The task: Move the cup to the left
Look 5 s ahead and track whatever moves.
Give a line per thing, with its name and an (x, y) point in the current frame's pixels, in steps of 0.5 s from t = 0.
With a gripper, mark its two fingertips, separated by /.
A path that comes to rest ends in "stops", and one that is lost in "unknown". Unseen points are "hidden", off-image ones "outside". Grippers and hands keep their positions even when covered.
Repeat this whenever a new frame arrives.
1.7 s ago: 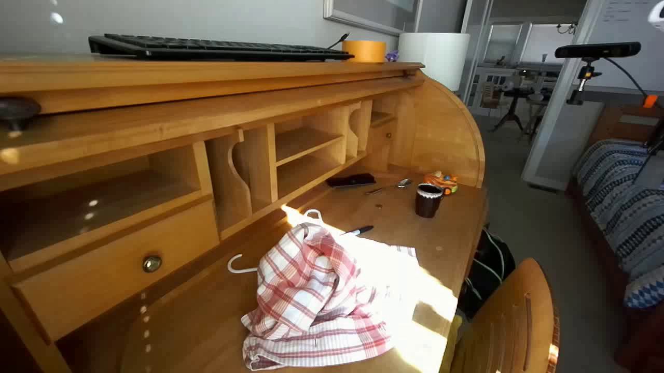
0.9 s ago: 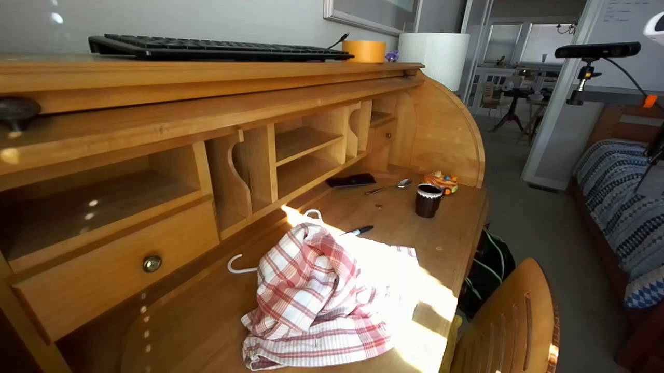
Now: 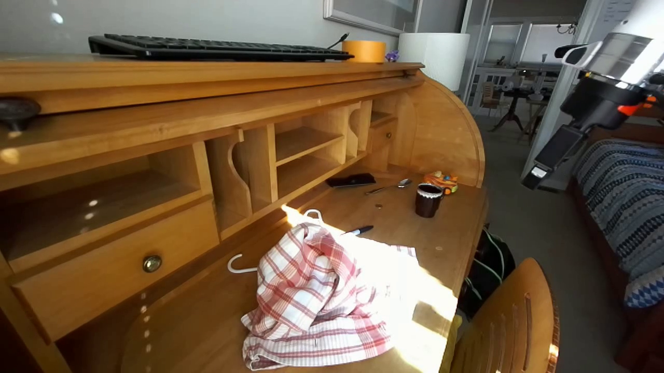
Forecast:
gripper: (539, 177)/(527, 188) (512, 168)/(502, 181) (478, 159)/(479, 175) (465, 163)/(470, 182) (463, 164)/(473, 182) (455, 168)/(468, 186) (445, 182)/(460, 199) (433, 185)/(447, 199) (434, 189)/(443, 197) (442, 194)/(446, 197) (447, 183)/(449, 185)

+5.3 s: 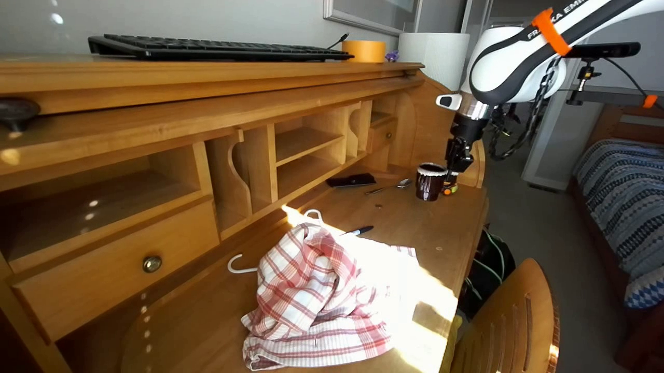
dark brown mug with white rim: (432, 182) (435, 192) (432, 206) (433, 213) (429, 244) (422, 288) (412, 338) (389, 357) (372, 358) (371, 361) (368, 361)
gripper: (449, 178)/(450, 181) (459, 192)/(458, 194) (455, 211)/(453, 215) (459, 222)/(457, 227) (456, 237)/(454, 242) (454, 282)/(453, 290) (452, 347)/(454, 360) (418, 358)/(421, 371) (398, 353)/(402, 366) (394, 352)/(399, 363) (389, 354)/(395, 365)

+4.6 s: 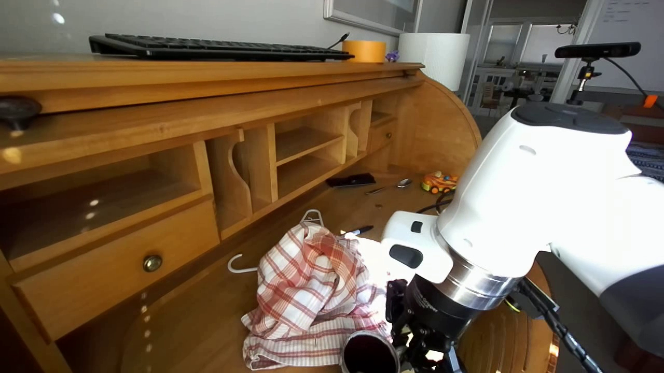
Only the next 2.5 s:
gripper: (393, 353)/(399, 364) (387, 353)/(394, 364) (368, 328)/(391, 366) (375, 303)/(416, 358) (416, 192)/(457, 235) (454, 79)/(474, 95)

